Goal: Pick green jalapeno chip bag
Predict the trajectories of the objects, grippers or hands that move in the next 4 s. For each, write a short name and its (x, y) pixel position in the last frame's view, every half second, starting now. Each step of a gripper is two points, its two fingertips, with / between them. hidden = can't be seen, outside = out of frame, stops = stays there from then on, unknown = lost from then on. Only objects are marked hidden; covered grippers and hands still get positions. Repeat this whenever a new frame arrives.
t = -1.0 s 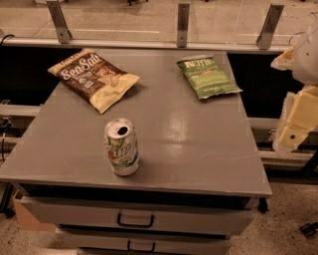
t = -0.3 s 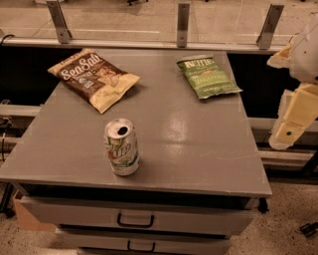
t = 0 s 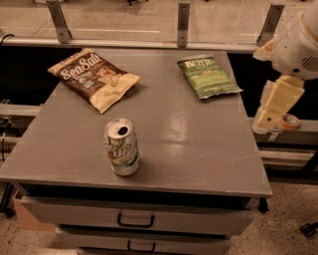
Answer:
green jalapeno chip bag: (207, 77) (207, 77) (207, 77) (207, 77) (206, 77) (204, 77) (201, 78) (194, 73) (184, 52)
robot gripper: (259, 130)/(254, 56) (237, 112)/(243, 52) (222, 101)/(236, 55) (215, 101)/(232, 63) (216, 99)/(228, 72) (218, 93)/(223, 81) (215, 85)/(217, 80) (210, 71)/(211, 66) (206, 42)/(208, 34)

